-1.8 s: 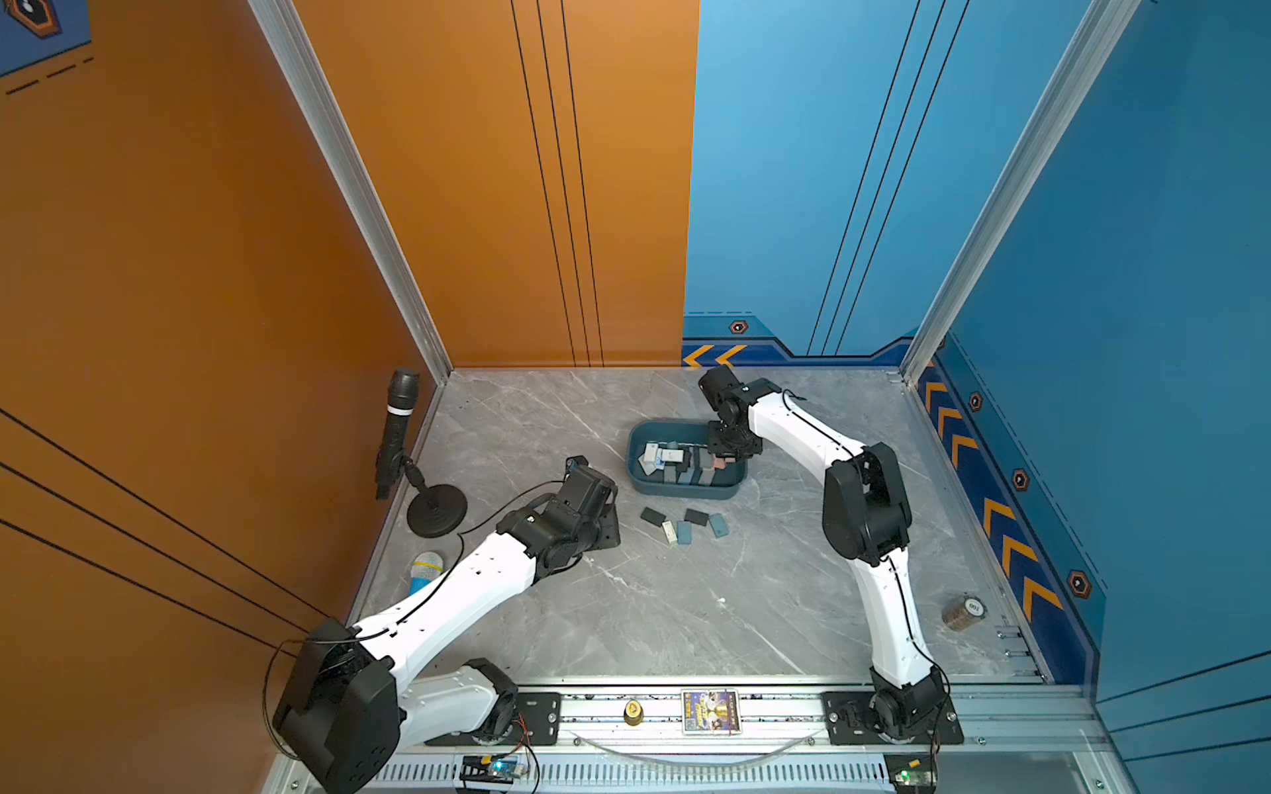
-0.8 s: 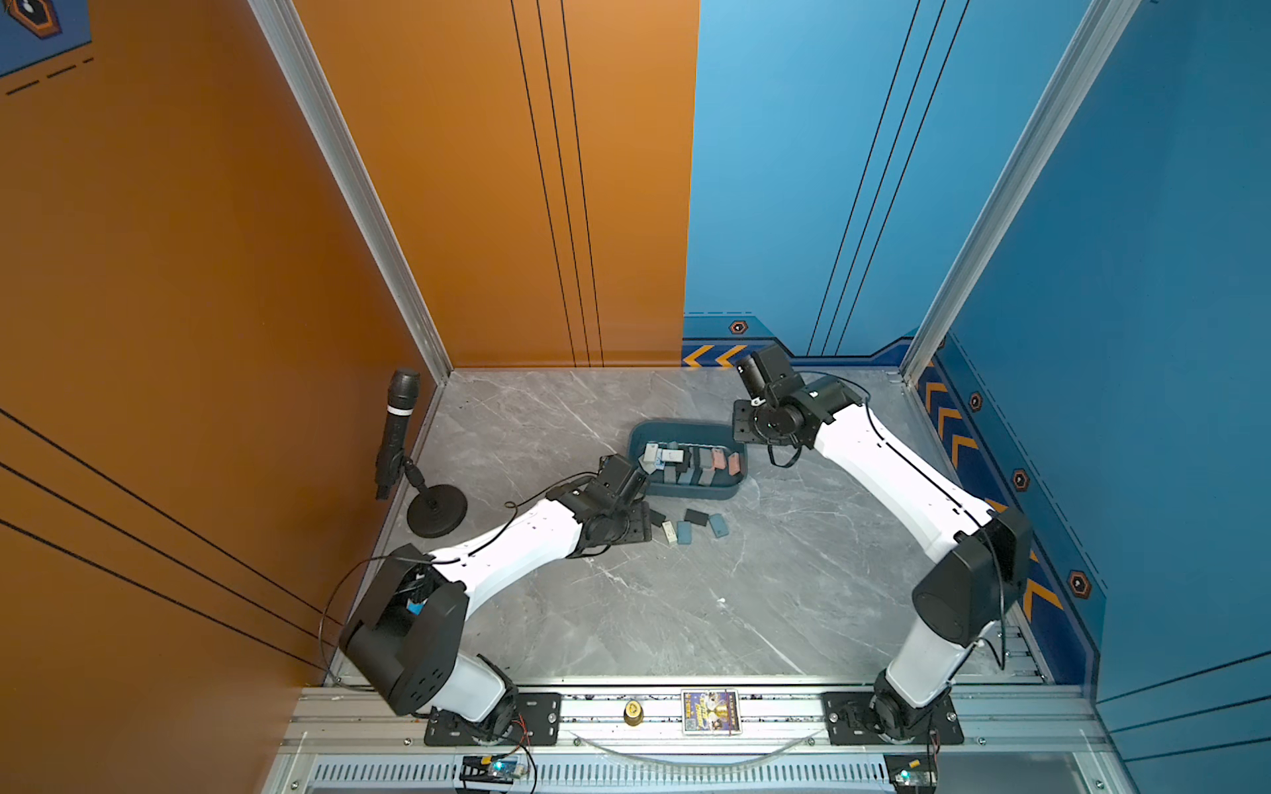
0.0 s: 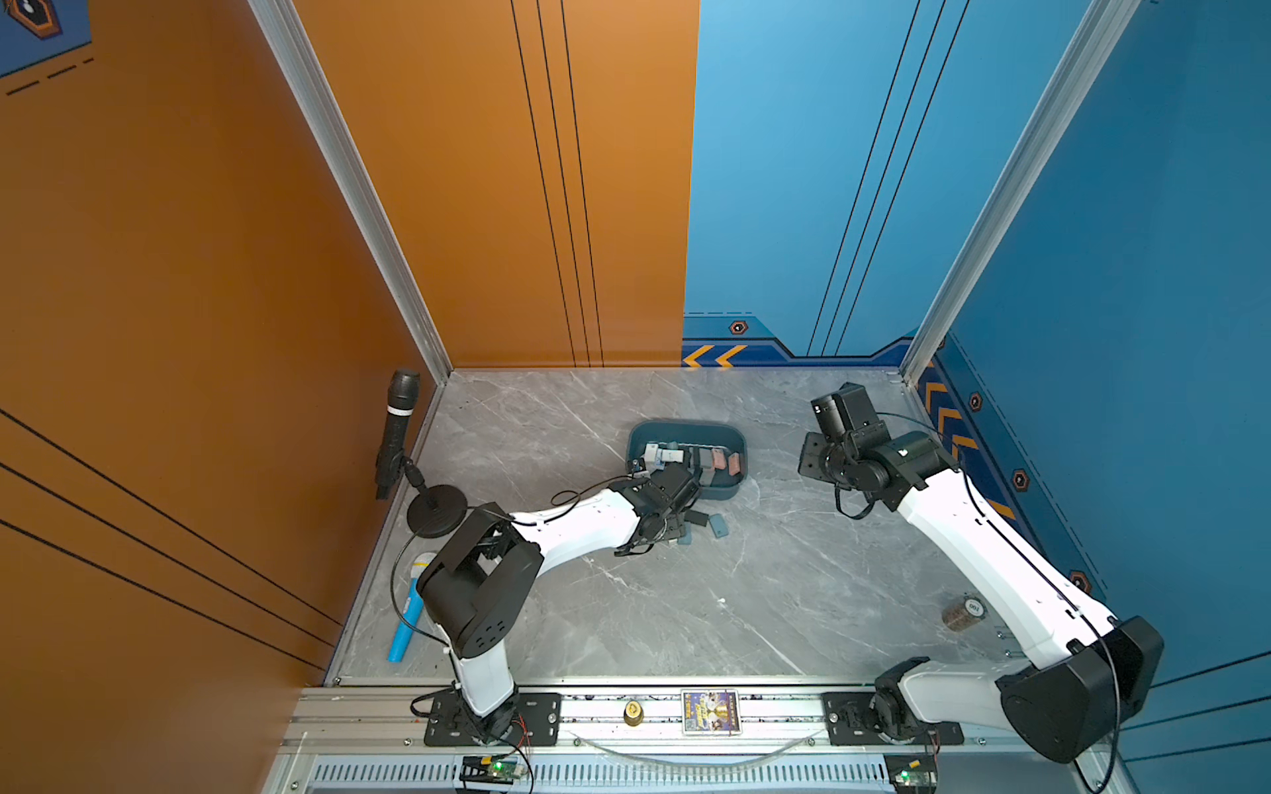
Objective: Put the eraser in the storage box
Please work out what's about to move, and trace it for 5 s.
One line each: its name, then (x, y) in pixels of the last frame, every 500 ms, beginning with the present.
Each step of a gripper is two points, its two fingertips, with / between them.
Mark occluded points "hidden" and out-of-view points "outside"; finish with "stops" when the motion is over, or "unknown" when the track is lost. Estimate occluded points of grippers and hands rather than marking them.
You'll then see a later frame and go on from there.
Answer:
robot's left gripper: (632, 530)/(670, 522) (629, 530)/(667, 519) (628, 526)/(664, 514) (626, 520)/(661, 508) (617, 528)/(647, 518) (608, 524)/(645, 517) (613, 526)/(647, 535) (618, 523)/(648, 540) (617, 529)/(644, 549) (618, 528)/(638, 544) (621, 530)/(635, 539)
robot's right gripper: (806, 454)/(831, 460) (816, 463)/(841, 470) (818, 467)/(844, 475) (819, 468)/(844, 476) (816, 467)/(841, 476) (813, 466)/(838, 474) (811, 473)/(835, 481) (811, 472)/(836, 481) (812, 475)/(836, 483) (799, 481)/(823, 489) (796, 483)/(820, 491)

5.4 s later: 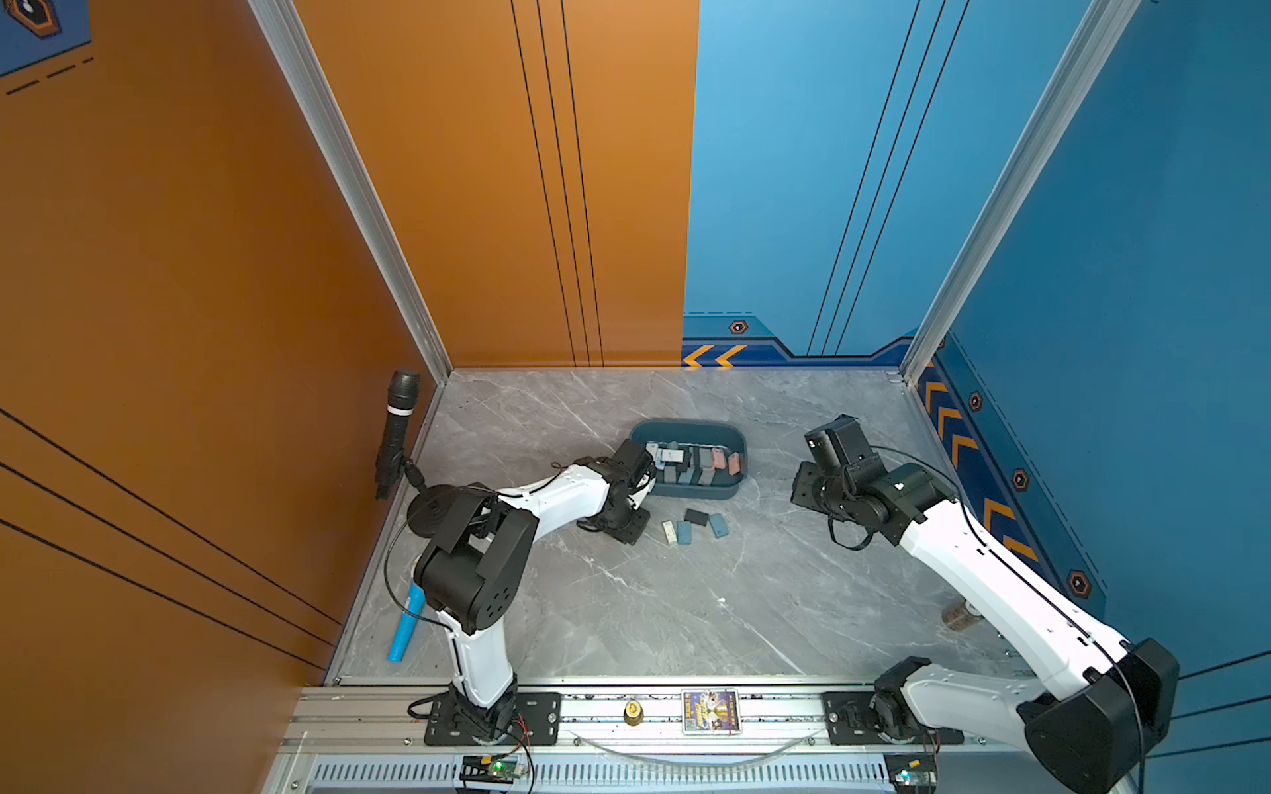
robot's left gripper: (625, 532)/(632, 536) (636, 527)/(644, 530) (657, 479)/(665, 481) (669, 453)/(677, 453) (660, 454)/(672, 454) (648, 447)/(668, 448) (623, 423)/(646, 423) (598, 453)/(623, 453) (593, 467)/(618, 466) stops
robot's right gripper: (795, 483)/(819, 491) (792, 480)/(816, 488) (786, 479)/(810, 487) (784, 485)/(808, 493) (785, 492)/(808, 500) (764, 500)/(788, 506) (718, 527)/(747, 529) (703, 532)/(736, 532) (705, 531)/(737, 531) (714, 525)/(736, 525) (720, 525)/(729, 525)

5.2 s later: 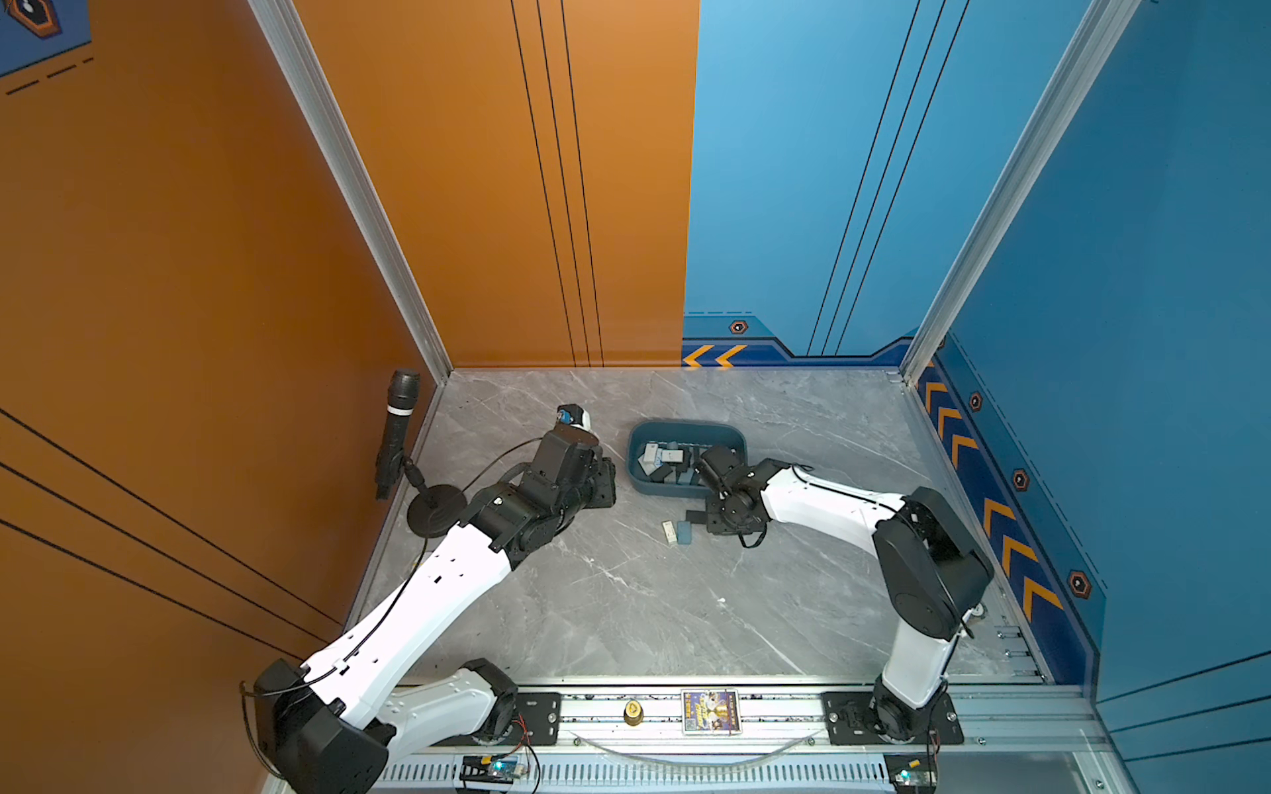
robot's left gripper: (589, 472)/(615, 470) (590, 478)/(615, 477) (594, 490)/(619, 488) (605, 501)/(632, 499) (615, 510)/(643, 509) (624, 526)/(655, 526) (643, 534)/(675, 535) stops
robot's right gripper: (722, 523)/(731, 523) (718, 474)/(727, 475) (712, 471)/(721, 472) (705, 475)/(721, 475) (709, 448)/(730, 450) (740, 449)/(764, 452) (750, 467)/(775, 471) (761, 475)/(786, 480) (780, 477)/(805, 484) stops

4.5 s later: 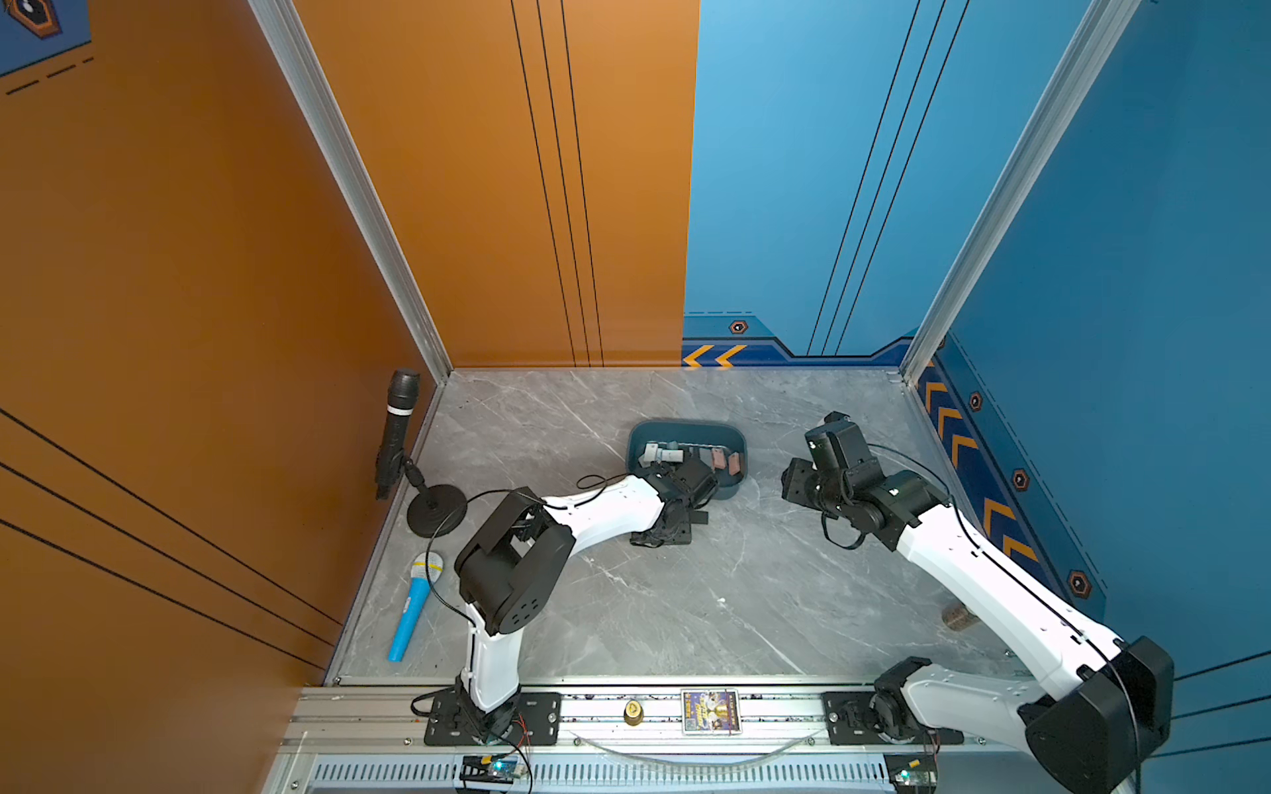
robot's left gripper: (646, 534)/(674, 532) (642, 532)/(670, 530) (646, 532)/(674, 529) (644, 535)/(664, 533) (644, 536)/(653, 535) (640, 536)/(648, 535) (630, 509)/(637, 508) (632, 463)/(639, 462) (638, 457)/(645, 457) (636, 457)/(652, 457) (629, 437)/(647, 436)
robot's right gripper: (784, 477)/(808, 484) (784, 477)/(808, 484) (785, 476)/(809, 484) (785, 478)/(810, 486) (785, 479)/(810, 487) (784, 479)/(809, 487) (766, 488)/(790, 494) (759, 490)/(783, 497) (757, 490)/(782, 497) (751, 494)/(776, 501) (706, 526)/(731, 529)

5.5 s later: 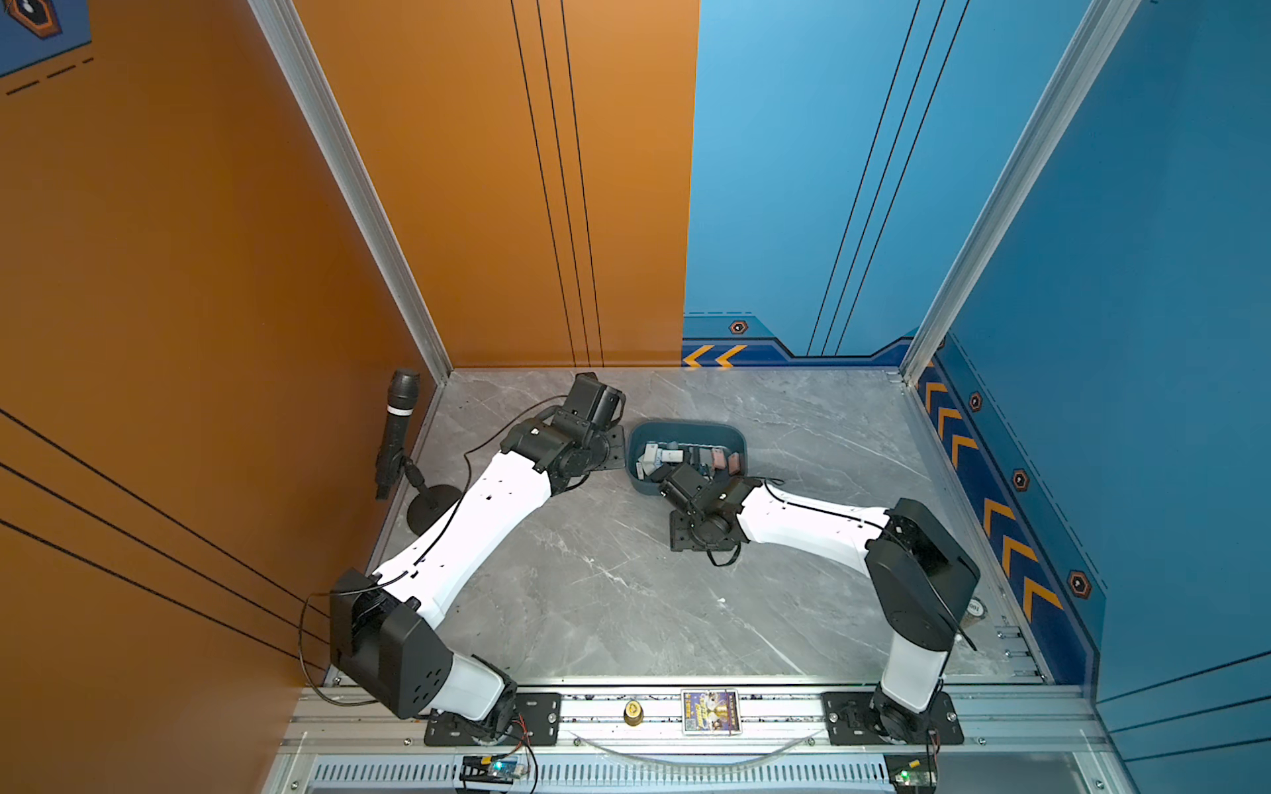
robot's left gripper: (595, 448)/(615, 446) (582, 462)/(603, 459) (571, 466)/(592, 463) (565, 469)/(586, 465) (563, 472)/(584, 467) (566, 489)/(586, 483) (567, 495)/(587, 489) (576, 497)/(595, 492) (602, 505)/(625, 501) (638, 513)/(671, 513) (661, 515)/(703, 518)
robot's right gripper: (676, 537)/(707, 537) (669, 538)/(701, 537) (676, 538)/(698, 537) (682, 537)/(692, 537) (686, 517)/(696, 517) (700, 463)/(710, 464) (714, 456)/(724, 457) (710, 455)/(729, 455) (720, 427)/(743, 429) (765, 453)/(792, 458) (813, 477)/(841, 487)

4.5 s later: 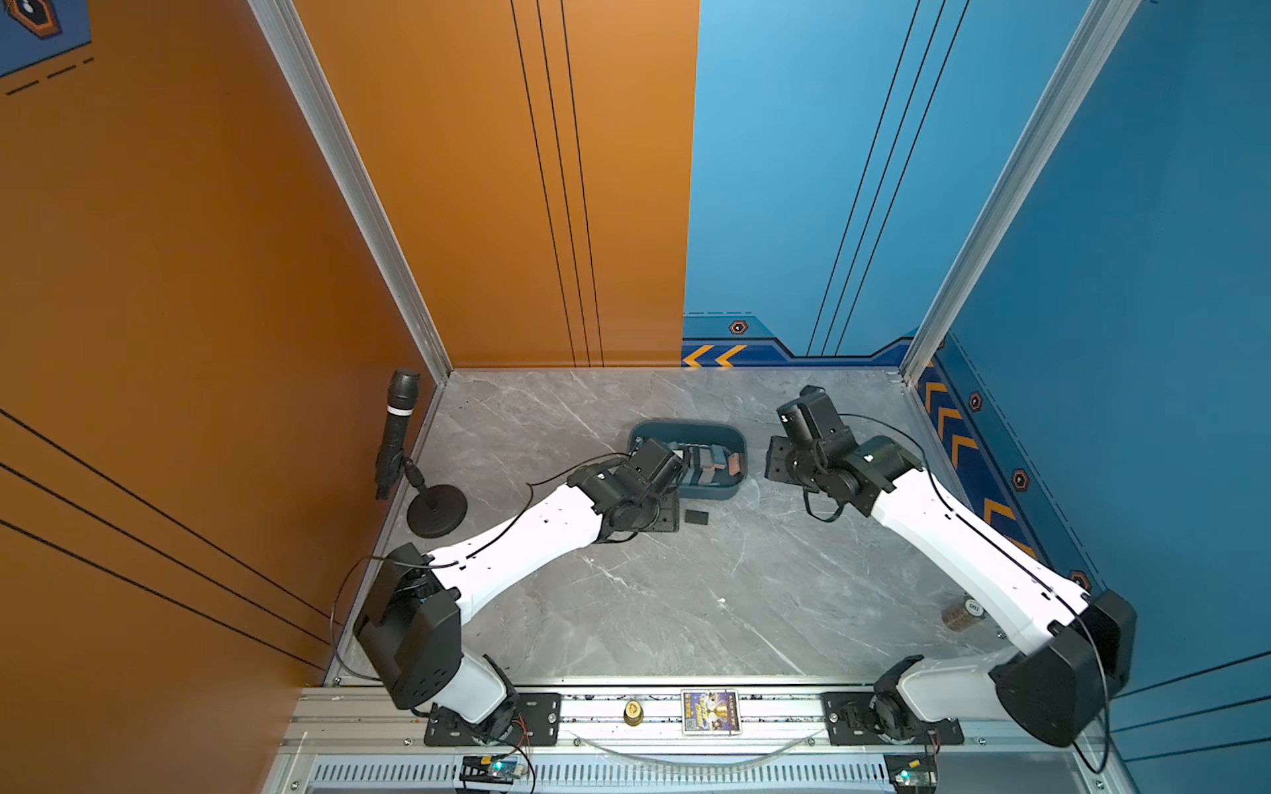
robot's left gripper: (639, 513)/(674, 513) (663, 515)/(705, 519) (672, 524)/(715, 531) (676, 518)/(715, 526) (686, 517)/(714, 523) (693, 517)/(711, 522) (694, 518)/(713, 522) (696, 519)/(716, 524) (702, 506)/(724, 512) (692, 477)/(714, 480) (679, 477)/(700, 478)
robot's right gripper: (769, 456)/(796, 460) (814, 478)/(842, 487) (827, 484)/(855, 495) stops

